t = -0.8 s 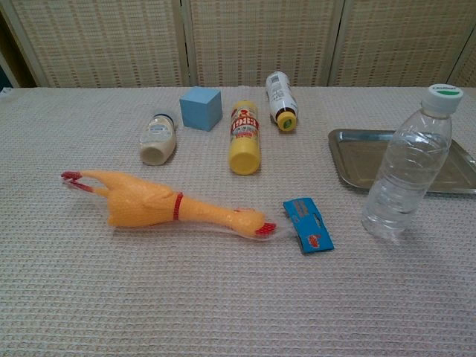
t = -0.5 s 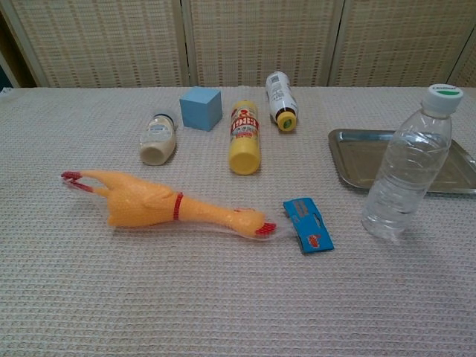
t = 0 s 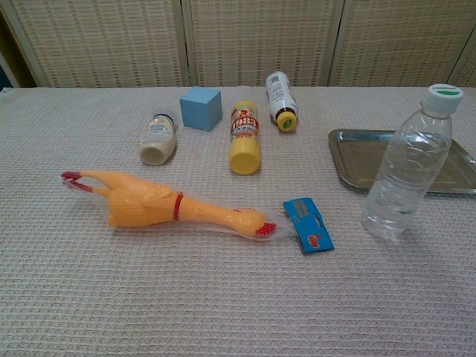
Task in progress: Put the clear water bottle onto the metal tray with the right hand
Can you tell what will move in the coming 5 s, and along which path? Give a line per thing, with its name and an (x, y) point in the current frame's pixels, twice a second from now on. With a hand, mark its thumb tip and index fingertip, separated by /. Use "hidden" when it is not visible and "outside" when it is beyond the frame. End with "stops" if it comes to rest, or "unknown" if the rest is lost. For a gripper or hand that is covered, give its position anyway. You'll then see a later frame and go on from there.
clear water bottle: (408, 169) (408, 169) (408, 169) (399, 166) (414, 143) (425, 112) (421, 93) (419, 87) (448, 95) (446, 105) (436, 79)
right robot hand: outside (475, 186)/(462, 115) (423, 183)/(397, 115) (389, 176)/(365, 111) (395, 151)/(383, 118) (404, 119)/(397, 93) (405, 88)/(396, 71) (411, 74)/(400, 68) (429, 108)/(419, 82) (426, 117)/(417, 94) (425, 73)/(418, 60)

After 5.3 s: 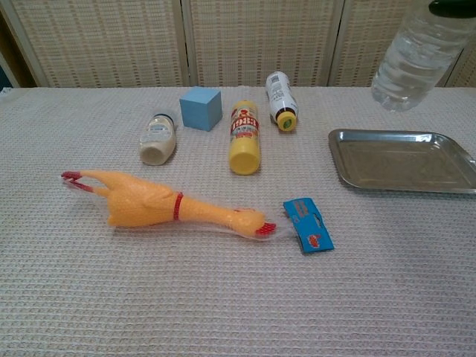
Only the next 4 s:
clear water bottle: (431, 32) (439, 81) (436, 60) (440, 89) (435, 103) (426, 112) (423, 113) (417, 114) (417, 114)
right robot hand: (429, 7)/(427, 0) (424, 79)/(418, 58) (423, 51)/(415, 22) (424, 88)/(417, 65) (419, 104)/(414, 84) (415, 112)/(410, 86) (428, 117)/(418, 56) (441, 116)/(428, 51) outside

